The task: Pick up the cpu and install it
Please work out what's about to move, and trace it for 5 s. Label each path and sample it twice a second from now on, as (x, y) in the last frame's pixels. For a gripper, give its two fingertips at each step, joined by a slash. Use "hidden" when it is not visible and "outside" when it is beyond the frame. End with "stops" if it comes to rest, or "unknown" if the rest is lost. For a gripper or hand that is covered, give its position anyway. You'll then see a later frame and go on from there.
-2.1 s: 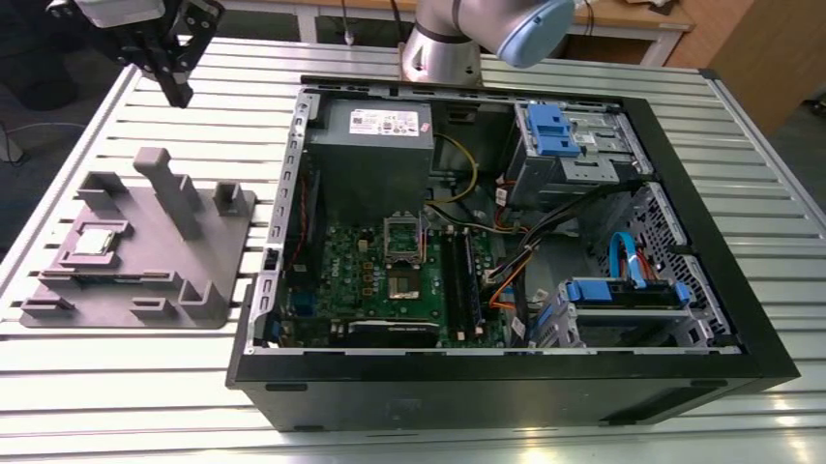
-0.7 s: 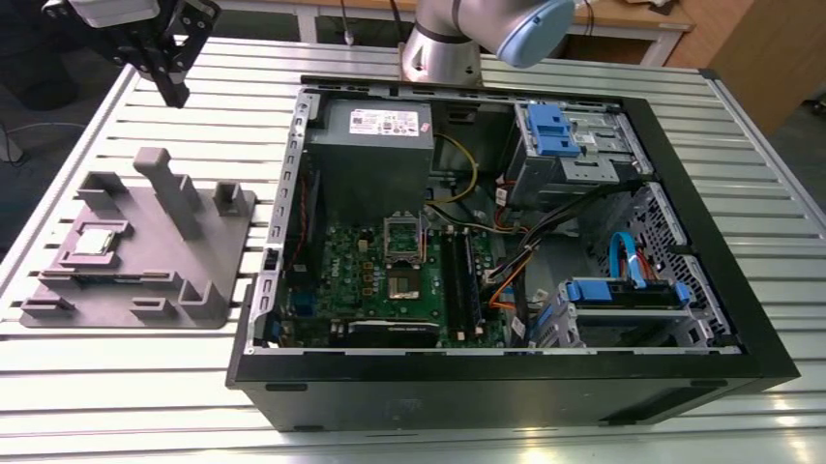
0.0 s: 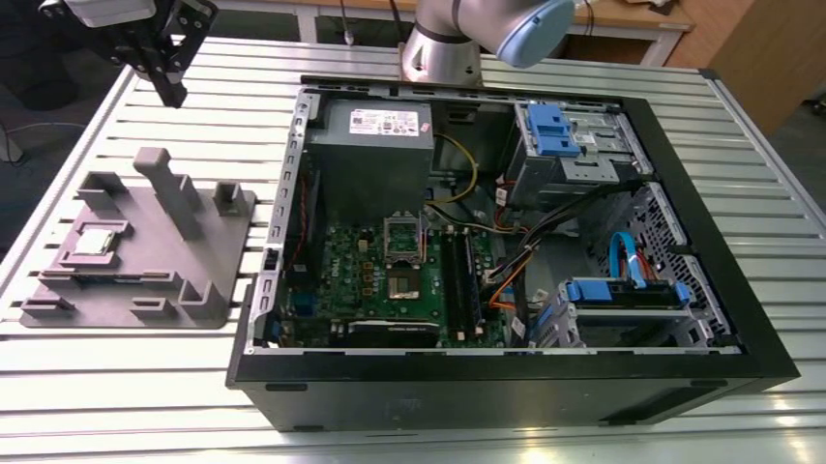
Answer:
gripper: (178, 115)/(177, 115) (177, 115)/(177, 115) (177, 115)/(177, 115) (172, 116)/(171, 115) (165, 116)/(164, 116) (158, 116)/(157, 116) (154, 116)/(153, 116) (153, 116)/(153, 116) (152, 116)/(152, 116) (143, 117)/(143, 117) (134, 118)/(133, 118)

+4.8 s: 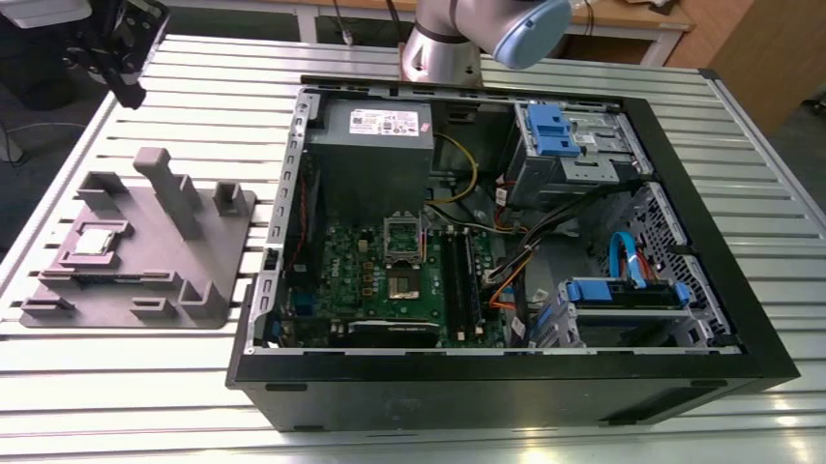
gripper: (137, 117)/(137, 117) (129, 119)/(128, 119) (122, 120)/(121, 120) (117, 121)/(117, 121) (111, 123)/(110, 123) (99, 128)/(98, 128) (85, 138)/(84, 138) (73, 149)/(72, 149) (65, 160)/(64, 160) (58, 171)/(57, 171) (54, 182)/(53, 182)

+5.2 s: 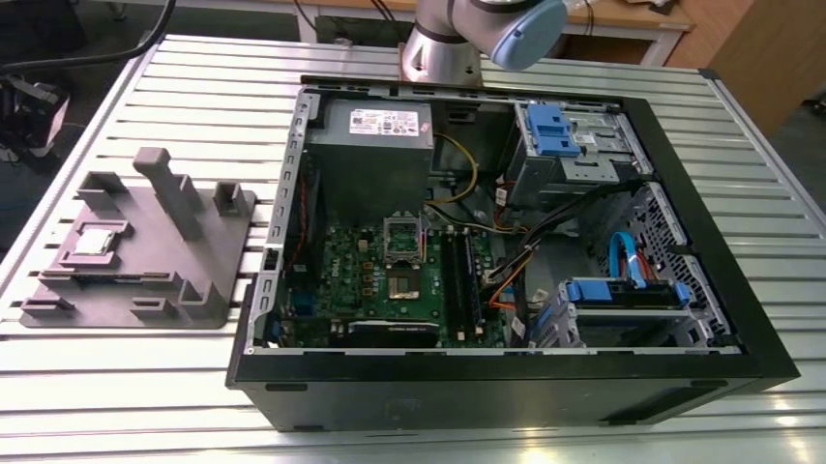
gripper: (53, 186)/(52, 186) (54, 195)/(53, 195) (58, 202)/(58, 202) (62, 209)/(62, 208) (64, 214)/(64, 214) (65, 220)/(64, 220) (68, 225)/(67, 225) (72, 230)/(71, 230) (76, 235)/(76, 235) (80, 240)/(79, 240) (82, 243)/(81, 243)

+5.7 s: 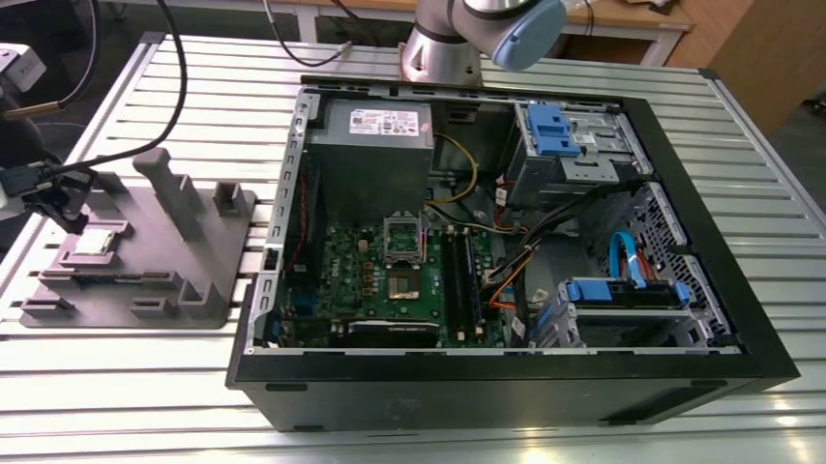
gripper: (82, 245)/(81, 245) (82, 245)/(82, 245) (83, 246)/(82, 246) (83, 246)/(83, 246) (83, 246)/(83, 246) (86, 249)/(85, 249) (91, 252)/(90, 252) stops

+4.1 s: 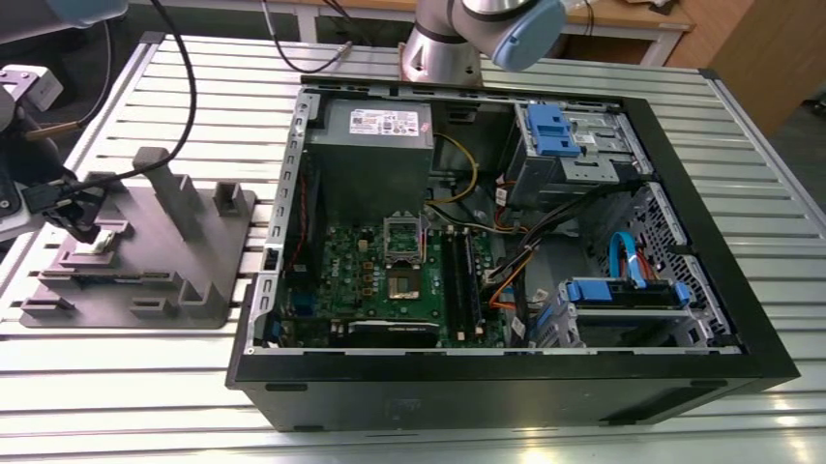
gripper: (95, 255)/(95, 255) (94, 256)/(94, 256) (94, 256)/(94, 256) (95, 256)/(94, 256) (95, 256)/(94, 256) (95, 256)/(94, 256) (100, 257)/(90, 256) (108, 257)/(81, 256) stops

